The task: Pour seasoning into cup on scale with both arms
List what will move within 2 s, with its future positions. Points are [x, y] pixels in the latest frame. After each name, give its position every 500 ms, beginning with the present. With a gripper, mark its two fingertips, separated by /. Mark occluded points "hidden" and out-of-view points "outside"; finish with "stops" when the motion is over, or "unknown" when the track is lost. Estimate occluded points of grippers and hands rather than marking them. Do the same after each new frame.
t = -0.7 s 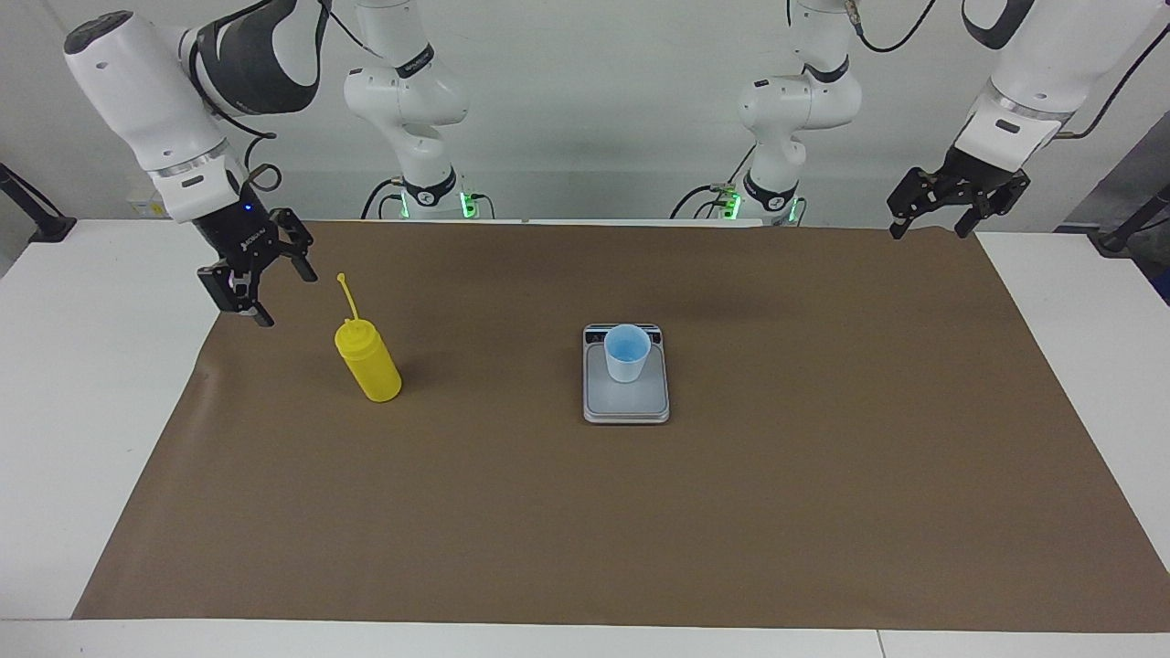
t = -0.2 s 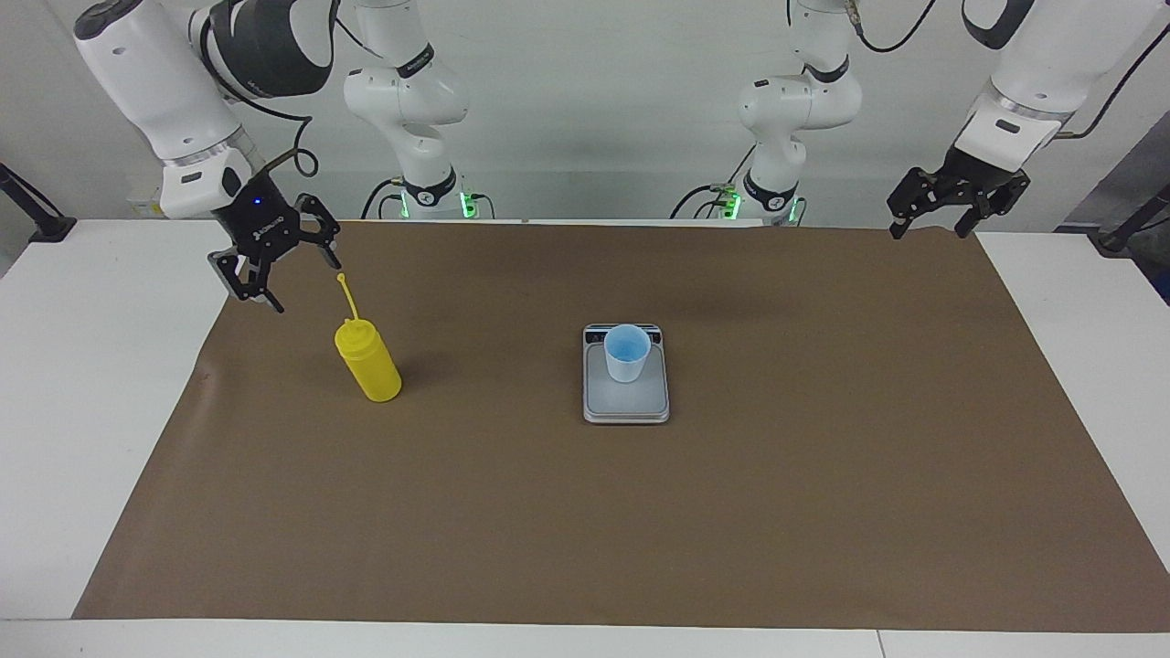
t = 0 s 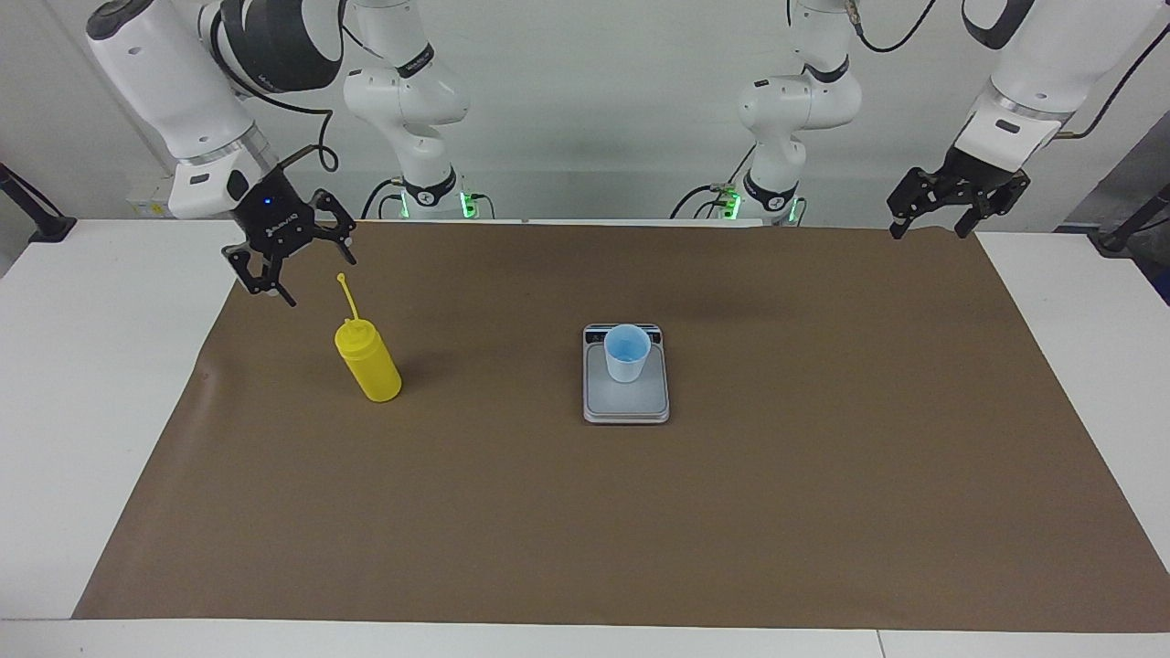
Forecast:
robot's right gripper: [294, 301]/[350, 264] [310, 282]/[374, 260] [286, 262]/[354, 259] stops

